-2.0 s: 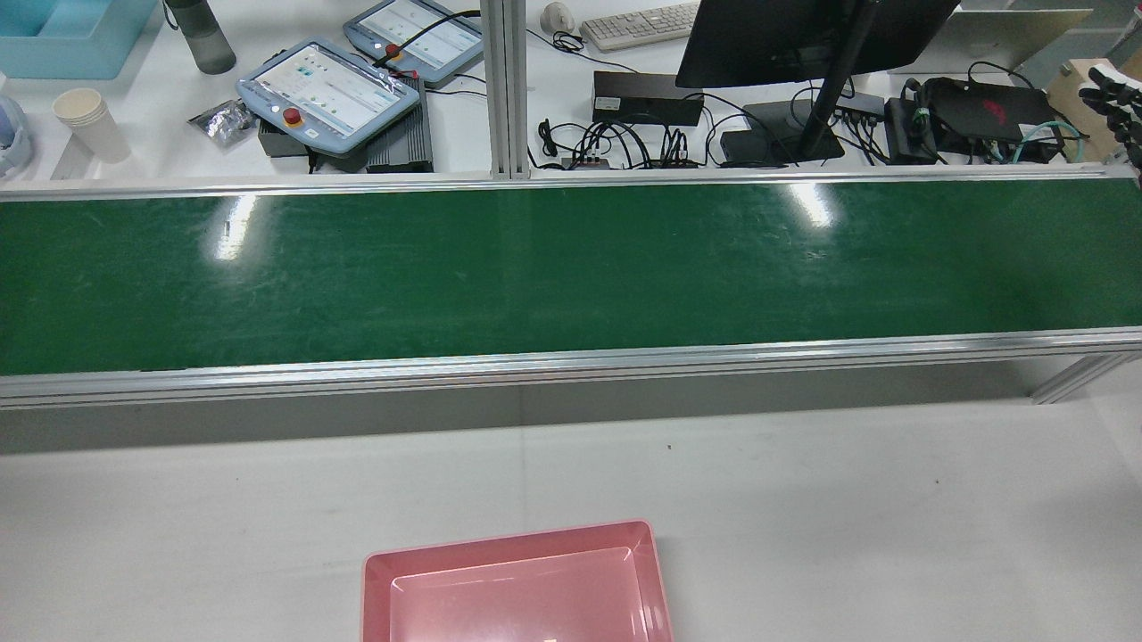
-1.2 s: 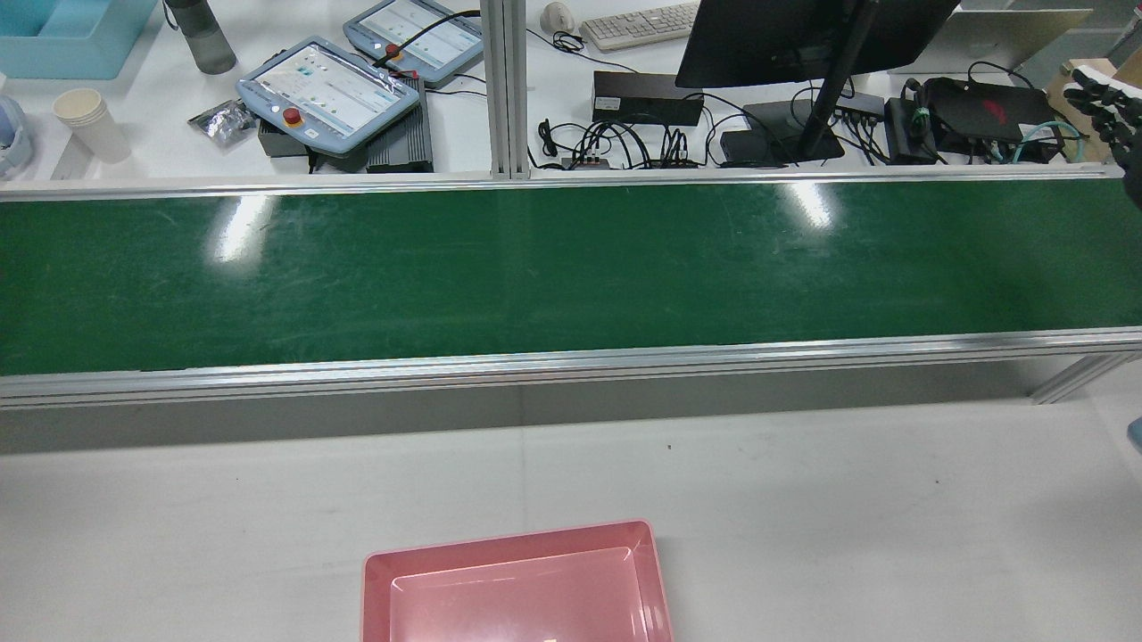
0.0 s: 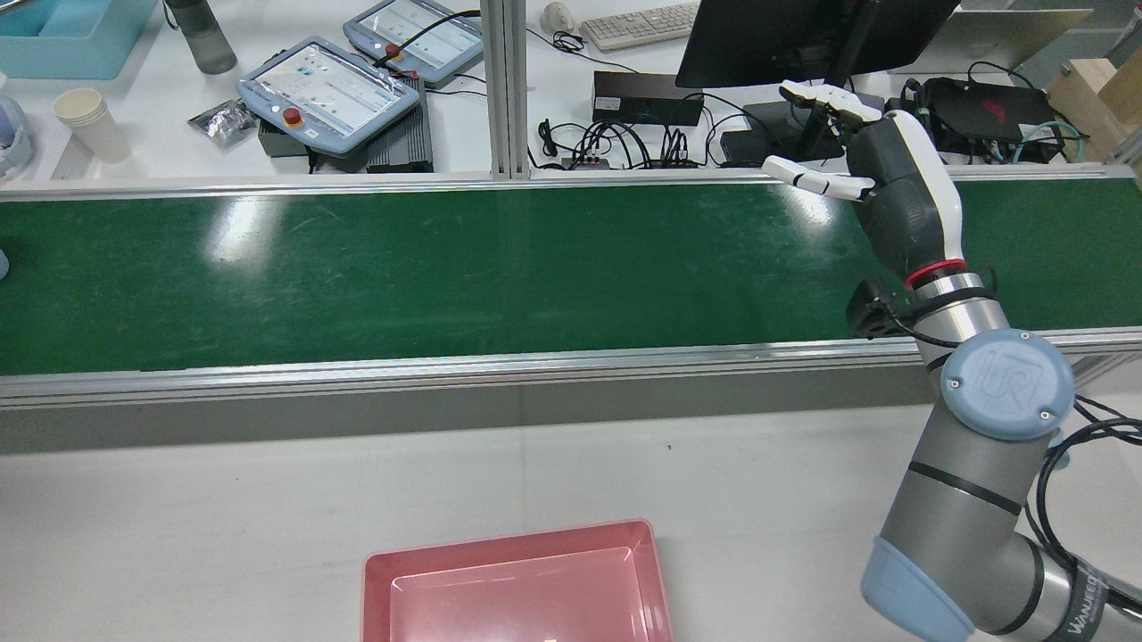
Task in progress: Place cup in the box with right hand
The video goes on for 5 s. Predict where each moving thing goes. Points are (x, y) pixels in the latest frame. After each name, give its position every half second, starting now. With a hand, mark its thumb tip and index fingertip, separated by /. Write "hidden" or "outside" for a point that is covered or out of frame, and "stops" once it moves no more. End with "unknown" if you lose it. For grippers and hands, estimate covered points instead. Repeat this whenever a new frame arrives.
light blue cup: (2, 262) (14, 240) (60, 237) (105, 233) (152, 231) (202, 230) (272, 228) (344, 225) (413, 223) (461, 221) (523, 219)
right robot hand: (764, 164)/(780, 87) (731, 176)/(745, 103) (717, 191)/(732, 120) (703, 207)/(719, 137) (703, 210)/(721, 137) (714, 204)/(731, 127) (718, 207)/(739, 130) (719, 213)/(738, 139) (721, 219)/(737, 146) stops

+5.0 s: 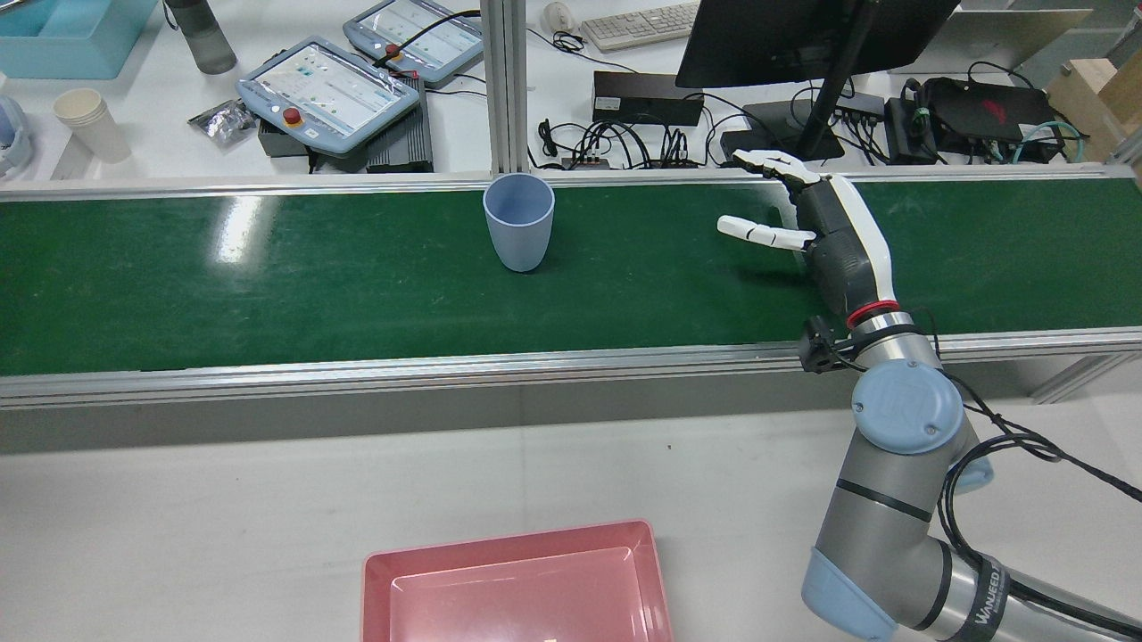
light blue cup: (519, 219) (586, 218) (645, 216) (688, 216) (723, 214) (759, 214) (795, 209) (737, 243) (664, 332) (557, 514) hidden
right robot hand: (717, 223)/(733, 153) (715, 229)/(731, 161) (712, 232)/(728, 166) (712, 232)/(728, 168) (712, 232)/(728, 168) (719, 229)/(733, 168) (749, 213)/(751, 164) (698, 243)/(663, 194) (636, 339)/(586, 301) (538, 555)/(490, 483) (605, 515)/(523, 432)

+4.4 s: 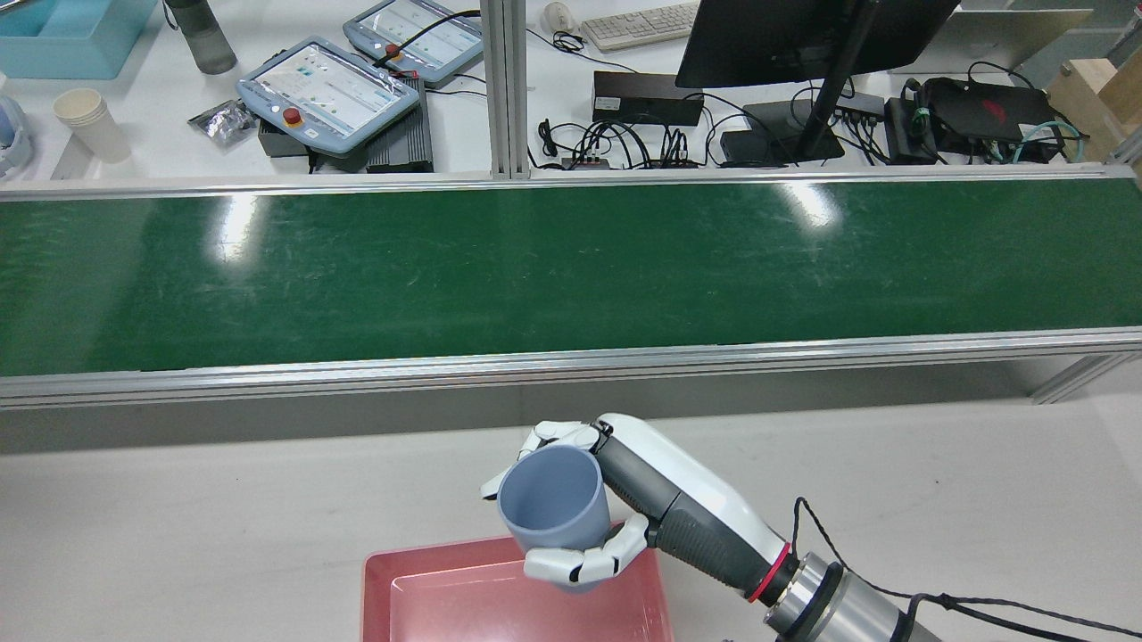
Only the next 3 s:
right robot hand: (525, 564)/(484, 494) (591, 523)/(516, 443) (658, 483)/(549, 392) (724, 443)/(581, 341) (876, 261)/(727, 202) (1069, 85)/(959, 103) (1132, 40)/(1076, 37)

